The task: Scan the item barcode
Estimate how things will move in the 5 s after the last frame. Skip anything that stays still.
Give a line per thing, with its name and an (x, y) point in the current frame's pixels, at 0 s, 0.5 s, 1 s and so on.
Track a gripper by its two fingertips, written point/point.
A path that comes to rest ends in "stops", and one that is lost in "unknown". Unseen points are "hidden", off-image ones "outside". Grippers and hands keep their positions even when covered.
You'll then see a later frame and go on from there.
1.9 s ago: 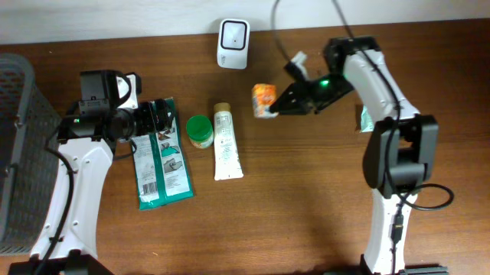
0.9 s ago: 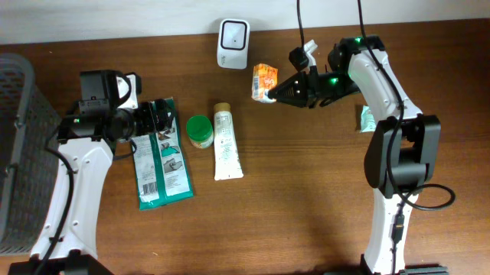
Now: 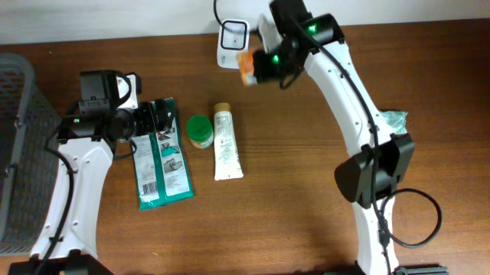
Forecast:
small orange packet: (248, 66) hidden hidden hidden hidden (344, 112) (348, 120) stops
white tube with gold cap: (226, 142) (226, 142) (226, 142) (226, 142) (226, 142) (226, 142) (226, 142) (226, 142) (225, 142) (220, 144) (235, 128)
robot's right gripper: (256, 70)/(256, 70) (239, 19)/(240, 19) (242, 37)/(242, 37) (245, 41)/(245, 40) (314, 78)/(314, 78) (347, 124)/(365, 130) (314, 110)/(336, 114) (240, 141)/(256, 140) (223, 152)/(233, 152) (217, 147)/(228, 147) (227, 152)/(227, 152)

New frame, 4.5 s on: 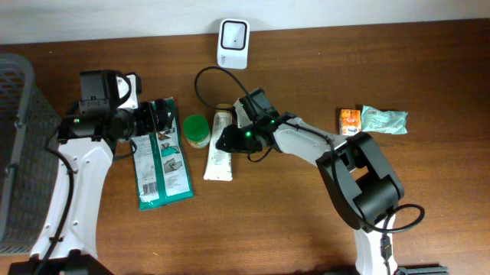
white tube with gold cap: (220, 144) (235, 128) (249, 113) (259, 93) (253, 54) (248, 33) (248, 32) (252, 35) (263, 52) (302, 103) (333, 134)
robot's right gripper: (217, 147)/(228, 147) (227, 152)/(227, 152) (257, 136)/(257, 136) (265, 107)/(265, 107) (256, 70)/(257, 70) (248, 30)/(248, 30) (252, 39)/(253, 39) (256, 44)/(256, 44) (258, 52)/(258, 52) (315, 103)/(316, 103) (343, 135)/(343, 135)

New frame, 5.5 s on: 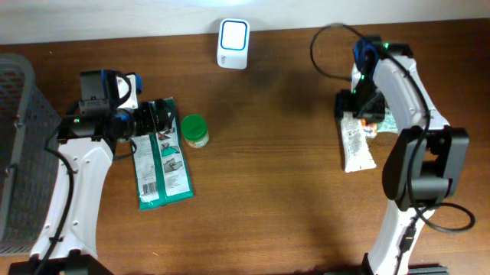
jar with green lid: (195, 131) (195, 131) (195, 131) (195, 131) (195, 131) (195, 132) (197, 132) (217, 132) (240, 137) (247, 142) (248, 143)
robot's left gripper: (133, 122)/(169, 113) (133, 122)/(169, 113) (132, 122)/(168, 113) (90, 127)/(131, 117) (77, 130)/(119, 118) (64, 135)/(106, 121) stops
robot's right gripper: (337, 120)/(362, 123) (237, 90)/(270, 81) (220, 99)/(252, 87) (201, 109)/(231, 94) (191, 113)/(220, 98) (174, 121)/(199, 100) (178, 135)/(199, 116) (191, 135)/(203, 124) (238, 136)/(245, 122) (234, 149)/(248, 122) (229, 131)/(257, 126)

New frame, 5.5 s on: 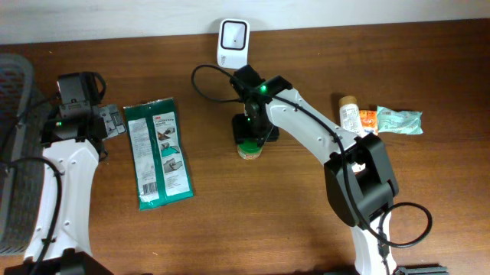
jar with green lid: (249, 144) (251, 142) (253, 141) (255, 140) (243, 132) (226, 120) (229, 111) (248, 89) hidden hidden (238, 14)
robot's right gripper: (238, 141)/(259, 139) (244, 147)/(255, 128) (242, 142)/(259, 127) (244, 141)/(262, 133) (228, 136)/(242, 129) (238, 110)/(241, 107) (238, 108)/(241, 105) (259, 87)/(258, 87) (231, 95)/(242, 84) (233, 44)/(239, 27) (248, 26)/(249, 11)

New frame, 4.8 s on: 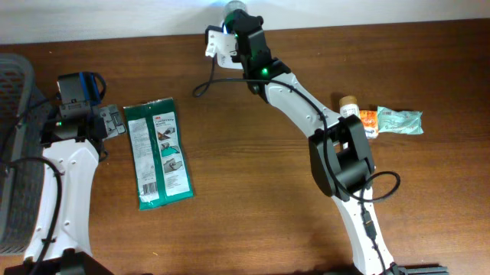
jar with green lid: (236, 17) (241, 11) (243, 6) hidden (323, 138) (328, 140) (334, 141) (340, 143) stops
large green and white pouch: (158, 154) (158, 154) (158, 154) (158, 154) (158, 154) (158, 154) (158, 154) (158, 154) (158, 154) (168, 151) (184, 146)
robot's right gripper: (239, 31)/(240, 16) (242, 28)/(242, 13) (240, 33)/(244, 17) (287, 77)/(303, 66) (309, 133)/(324, 130) (327, 136)/(344, 135) (300, 98)/(335, 95) (191, 124)/(209, 120) (169, 155)/(187, 150) (165, 147)/(170, 143) (175, 150)/(178, 148)

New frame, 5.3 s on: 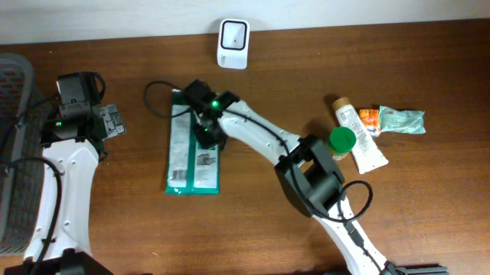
large green and white pouch: (194, 143) (197, 143) (200, 142) (201, 142) (201, 142) (200, 143) (198, 145) (201, 143) (223, 124) (245, 89) hidden
robot's left gripper: (63, 135)/(105, 121) (63, 135)/(105, 121) (63, 135)/(105, 122) (140, 118)/(140, 118) (188, 138)/(188, 138) (187, 146)/(187, 146) (186, 148)/(186, 148) (186, 149)/(186, 149) (145, 129)/(145, 129) (104, 137)/(138, 124) (102, 138)/(136, 124)
robot's right gripper: (207, 141)/(210, 139) (217, 133)/(226, 130) (224, 153)/(232, 153) (219, 151)/(230, 151) (219, 150)/(230, 151) (213, 151)/(224, 153) (196, 151)/(205, 153) (196, 152)/(197, 152) (218, 127)/(218, 127) (245, 103)/(245, 103) (227, 14)/(228, 14)

